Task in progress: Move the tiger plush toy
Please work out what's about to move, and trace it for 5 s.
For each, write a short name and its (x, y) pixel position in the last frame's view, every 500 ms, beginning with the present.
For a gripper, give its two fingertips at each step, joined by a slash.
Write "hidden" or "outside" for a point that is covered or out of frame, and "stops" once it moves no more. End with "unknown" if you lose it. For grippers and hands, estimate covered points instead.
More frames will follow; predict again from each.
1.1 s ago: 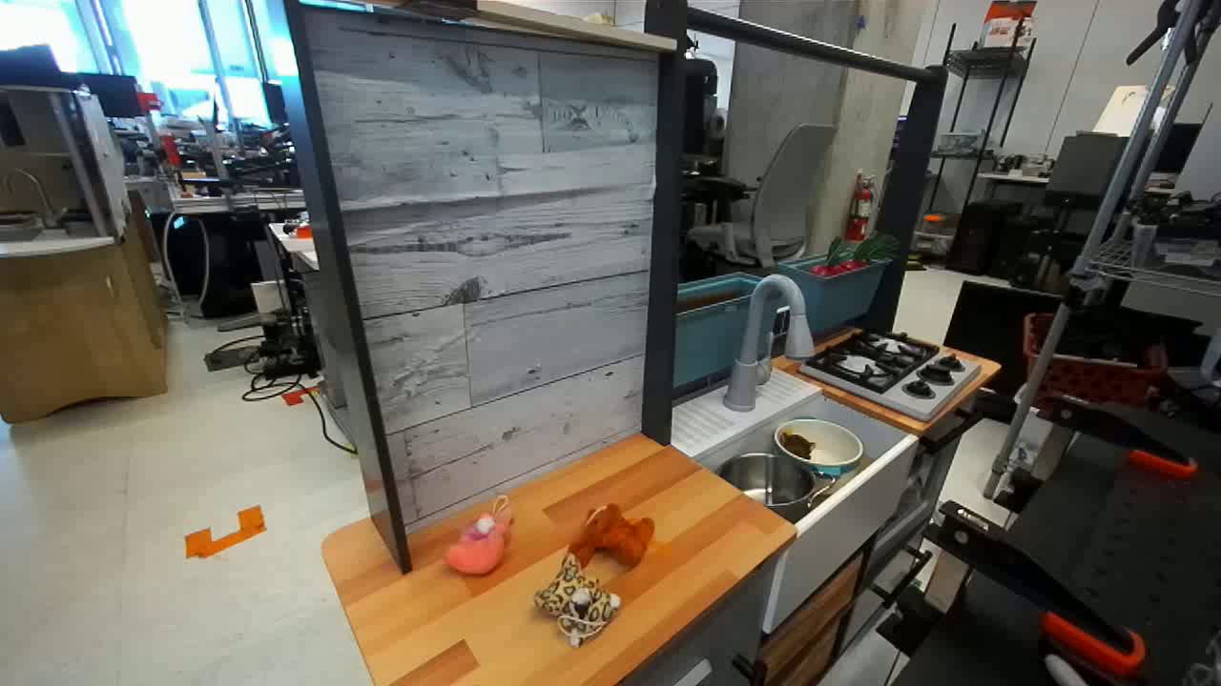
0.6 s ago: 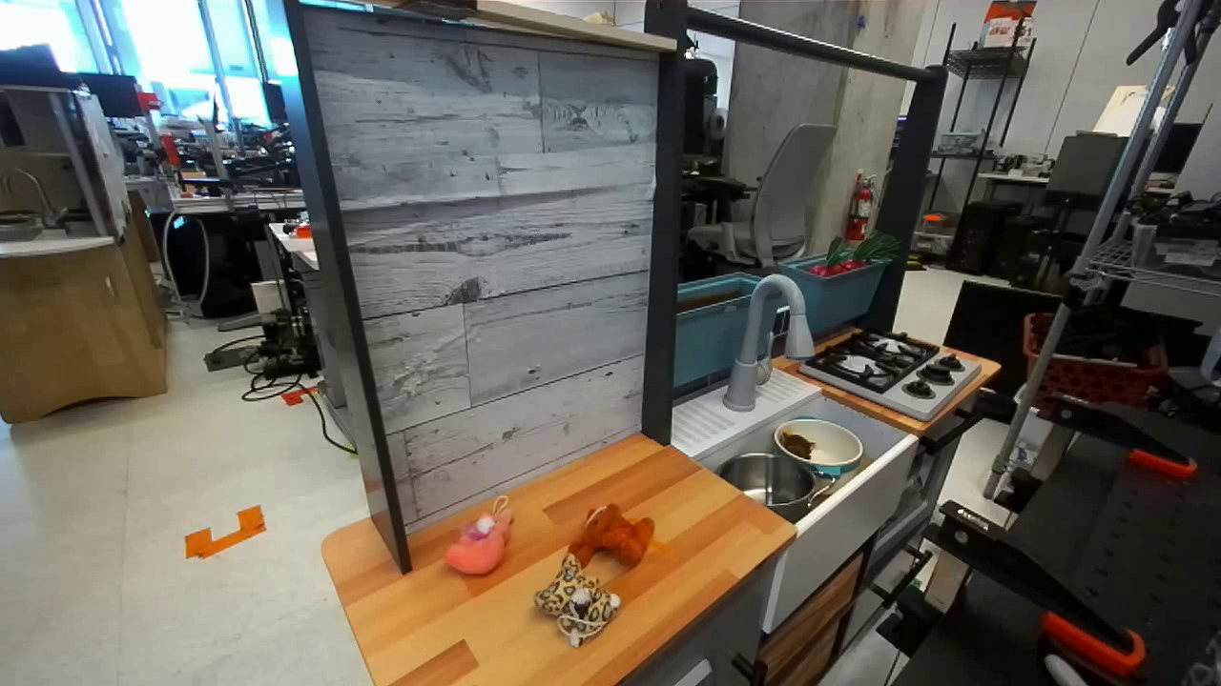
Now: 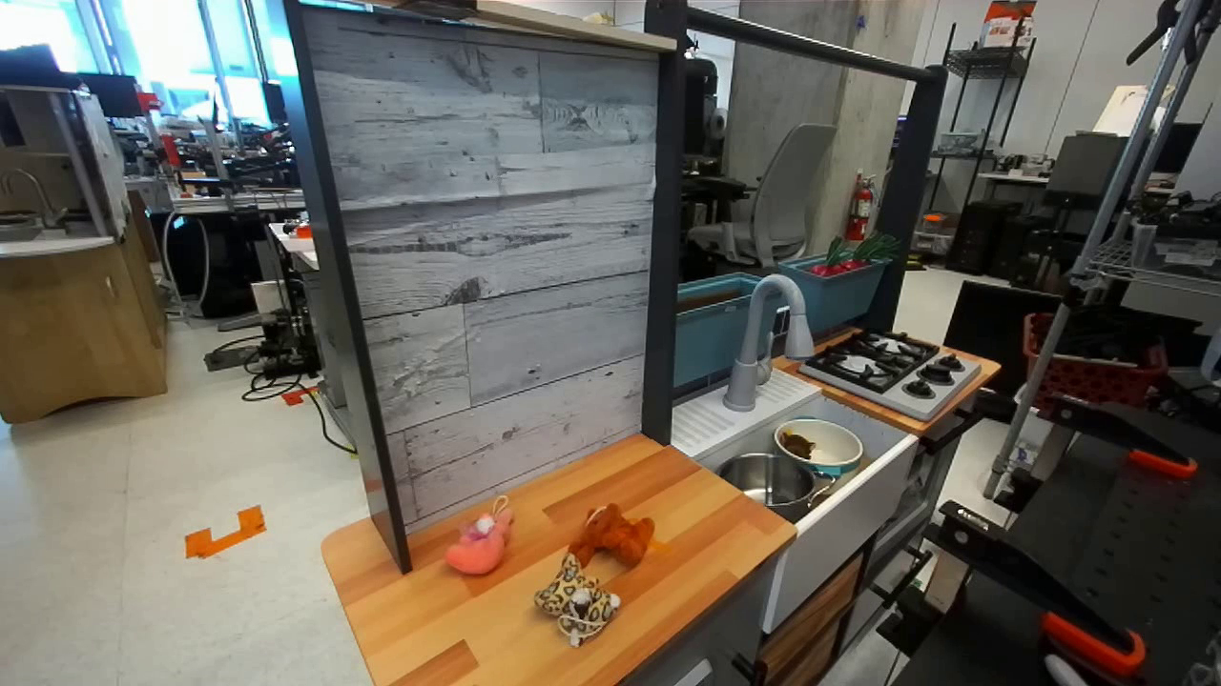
spotted tiger plush toy: (576, 600) (576, 600) (576, 600) (576, 600) (576, 600) (576, 600) (576, 600) (576, 600) (569, 614) (615, 571) (730, 462)
gripper: outside (1137, 177)/(1060, 201) (935, 299)/(869, 342) (799, 434)/(737, 490) (701, 550)/(623, 609) (646, 606)/(561, 666) (612, 589)/(529, 644) (580, 600)/(542, 627) (557, 630)/(553, 632) (601, 602)/(601, 602) (712, 483)/(712, 483)

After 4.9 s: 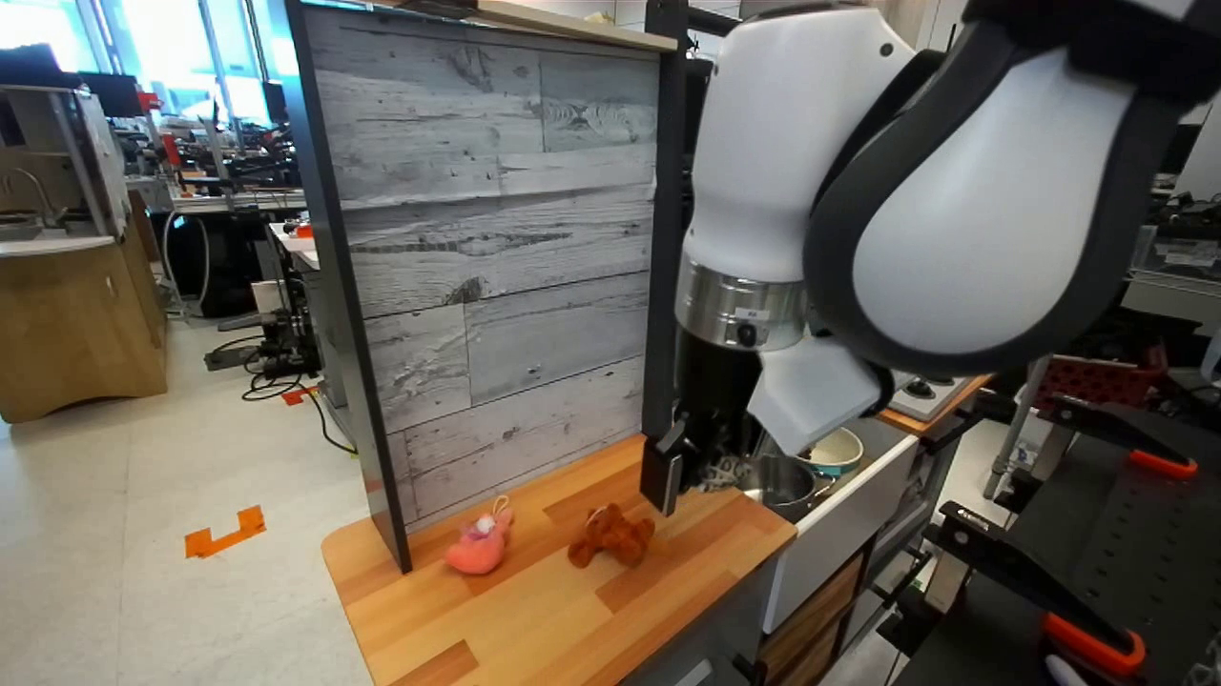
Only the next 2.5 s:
spotted tiger plush toy: (721, 467) (791, 429) (813, 468) (788, 500) (761, 513) (745, 521)
gripper: (698, 498)/(698, 498) (771, 452)/(771, 452) (810, 492)/(810, 492) (774, 526)/(774, 526) (769, 539)/(756, 546) (750, 511)/(703, 541)

